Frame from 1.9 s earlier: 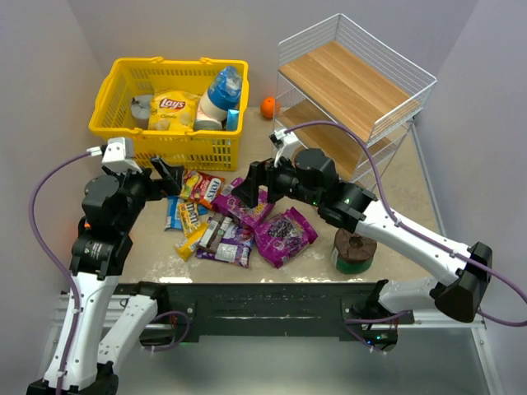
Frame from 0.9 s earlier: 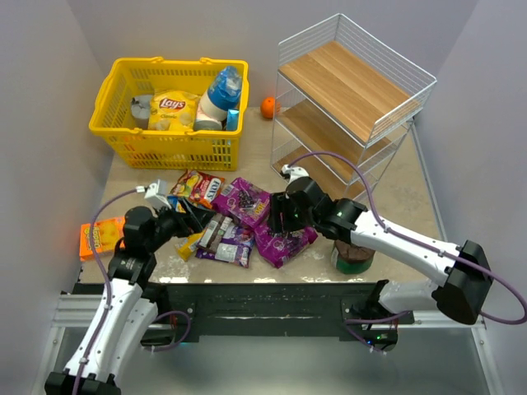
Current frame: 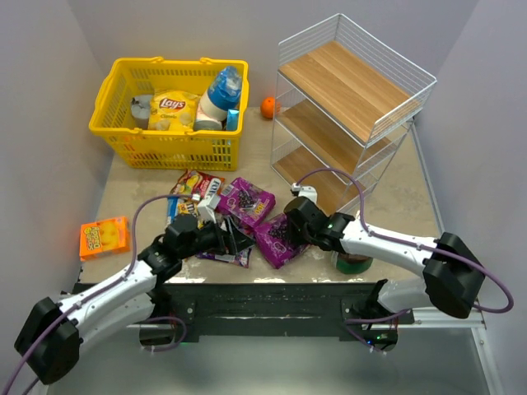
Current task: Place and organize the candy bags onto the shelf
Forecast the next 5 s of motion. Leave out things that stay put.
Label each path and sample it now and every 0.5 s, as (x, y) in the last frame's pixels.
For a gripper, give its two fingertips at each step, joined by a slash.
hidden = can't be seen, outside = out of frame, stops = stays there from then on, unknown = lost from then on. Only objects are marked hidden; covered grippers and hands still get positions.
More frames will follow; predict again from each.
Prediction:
magenta grape candy bag: (284, 237) (284, 237) (284, 237) (284, 237) (286, 235) (272, 209) (251, 129) (292, 58) (317, 49) (330, 44) (331, 50)
robot's left gripper: (241, 240)/(255, 241) (254, 249)/(270, 247) (261, 254)/(276, 244) (263, 250)/(275, 239) (278, 239)/(278, 239) (266, 218)/(266, 218) (240, 143)/(240, 143) (274, 64)/(274, 64) (299, 60)/(299, 60) (314, 52)/(314, 52) (306, 53)/(312, 44)
robot's right gripper: (288, 235)/(295, 235) (288, 234)/(295, 234) (290, 236)/(297, 237) (291, 237)/(298, 238) (293, 233)/(302, 234) (291, 211)/(309, 211) (293, 230)/(311, 230) (282, 236)/(299, 235) (280, 236)/(297, 236) stops

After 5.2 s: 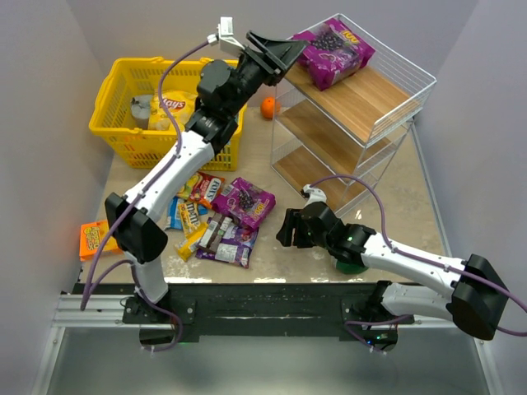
magenta grape candy bag: (245, 202) (245, 202) (245, 202) (245, 203) (247, 203) (246, 207) (244, 213) (246, 214) stops
dark purple candy bag with white labels: (227, 244) (227, 244) (227, 244) (227, 244) (227, 244) (225, 247) (220, 252) stops
robot's left gripper: (299, 50)/(305, 41) (268, 81)/(278, 74) (198, 178)/(220, 171) (205, 212)/(223, 207) (217, 209)/(228, 206) (224, 207)/(235, 204) (232, 196)/(246, 195) (212, 216)/(231, 207) (223, 232)/(240, 222) (234, 239)/(246, 227) (237, 232)/(244, 220)
robot's right gripper: (277, 237)/(293, 236) (277, 236)/(294, 235) (260, 220)/(280, 217) (253, 207)/(270, 205) (254, 194)/(268, 192) (259, 208)/(270, 207) (253, 230)/(267, 228) (252, 208)/(270, 207) (253, 198)/(264, 196) stops

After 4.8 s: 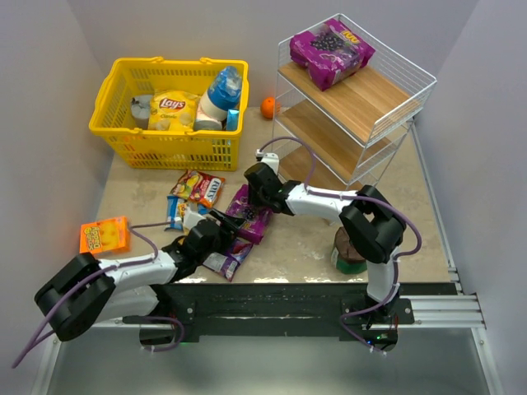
magenta grape candy bag: (249, 214) (249, 213) (245, 209) (245, 182) (246, 129) (291, 93) (342, 77) (370, 83) (370, 89) (360, 96) (360, 96)
robot's left gripper: (235, 234)/(244, 220) (239, 230)/(244, 220) (239, 219)/(239, 219) (234, 192)/(234, 192) (229, 144)/(229, 144) (274, 104)/(274, 104) (318, 87)/(318, 87) (355, 94)/(355, 94) (356, 94)/(364, 91) (333, 104)/(346, 102) (327, 109)/(334, 109)
robot's right gripper: (251, 196)/(262, 196) (252, 198)/(261, 198) (247, 200)/(261, 199) (260, 204)/(278, 201) (262, 238)/(277, 231) (265, 254)/(279, 247) (260, 257)/(274, 251) stops

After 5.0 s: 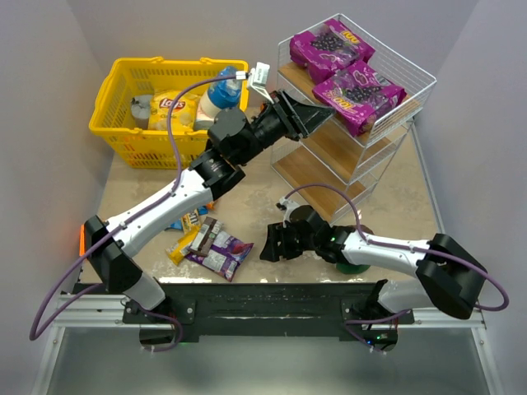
magenta grape candy bag: (360, 96) (366, 94) (378, 89) stops
dark purple candy bag with white labels: (220, 253) (220, 253) (220, 253) (220, 253) (220, 253) (220, 253) (220, 253) (231, 247) (253, 236) stops
brown candy bar packet: (205, 236) (205, 236) (205, 236) (205, 236) (205, 236) (205, 236) (205, 236) (210, 235) (219, 231) stops
robot's left gripper: (327, 109)/(334, 109) (340, 100)/(345, 99) (351, 100)/(357, 99) (316, 92)/(328, 97) (216, 156)/(238, 159) (187, 205)/(215, 200) (192, 215)/(219, 210) (199, 217)/(224, 212) (213, 218)/(236, 215) (225, 211)/(244, 208) (225, 212)/(244, 208)
robot's right gripper: (261, 257)/(274, 253) (261, 258)/(275, 255) (263, 259)/(277, 255) (264, 255)/(280, 251) (262, 239)/(286, 235) (250, 229)/(273, 225) (240, 248)/(260, 245) (244, 254)/(244, 254) (283, 232)/(296, 233) (260, 228)/(266, 227) (252, 260)/(256, 258)

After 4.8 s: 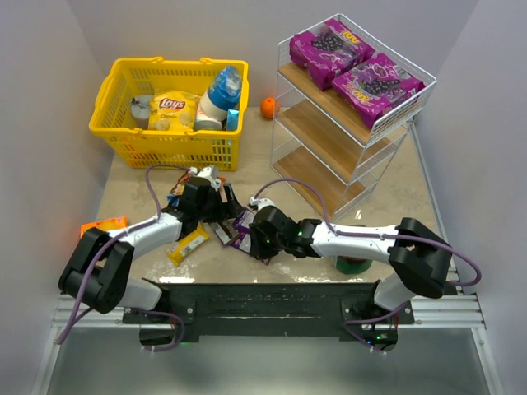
dark purple candy bag with white labels: (256, 235) (255, 235) (256, 234) (259, 234) (259, 235) (260, 234) (260, 234) (263, 231) (266, 215) (266, 172) (274, 133)
robot's left gripper: (222, 212)/(242, 209) (231, 215)/(250, 212) (236, 220)/(252, 218) (227, 230)/(244, 226) (231, 242)/(244, 236) (238, 243)/(248, 235) (246, 242)/(252, 233) (251, 235)/(253, 233) (258, 226)/(259, 224) (256, 170)/(258, 168) (265, 135)/(267, 133)
robot's right gripper: (251, 253)/(255, 252) (259, 257)/(263, 256) (279, 239)/(284, 239) (274, 233)/(287, 233) (271, 222)/(278, 222) (272, 224)/(276, 224) (272, 224)/(277, 225) (276, 227)/(285, 228) (274, 214)/(294, 212) (272, 224)/(290, 217) (272, 251)/(288, 244)

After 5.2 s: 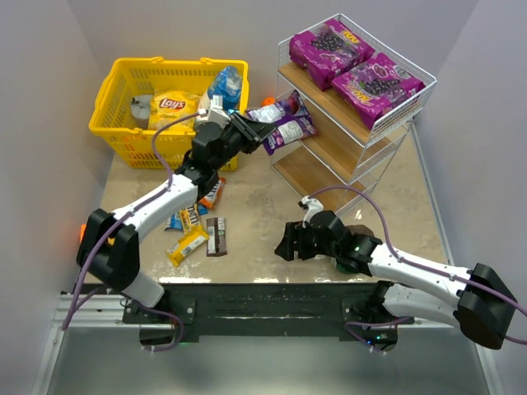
dark purple candy bag with white labels: (282, 122) (299, 114) (305, 115) stops
red and orange candy bag: (198, 188) (198, 188) (198, 188) (198, 188) (198, 188) (198, 188) (198, 188) (200, 188) (213, 193) (251, 218) (266, 228)
robot's left gripper: (274, 128)/(276, 126) (301, 112)/(302, 109) (308, 112)/(309, 109) (298, 112)/(304, 101) (274, 118)/(285, 104) (226, 146)/(247, 134) (184, 195)/(208, 186) (178, 202)/(204, 194) (186, 202)/(211, 195) (203, 206)/(226, 200) (225, 216)/(245, 212)
robot's right gripper: (275, 251)/(292, 248) (276, 248)/(292, 247) (279, 250)/(295, 249) (281, 251)/(297, 250) (281, 251)/(299, 251) (270, 242)/(290, 242) (218, 216)/(235, 213) (203, 204)/(214, 202) (226, 204)/(227, 204) (268, 233)/(268, 233) (281, 236)/(294, 236)

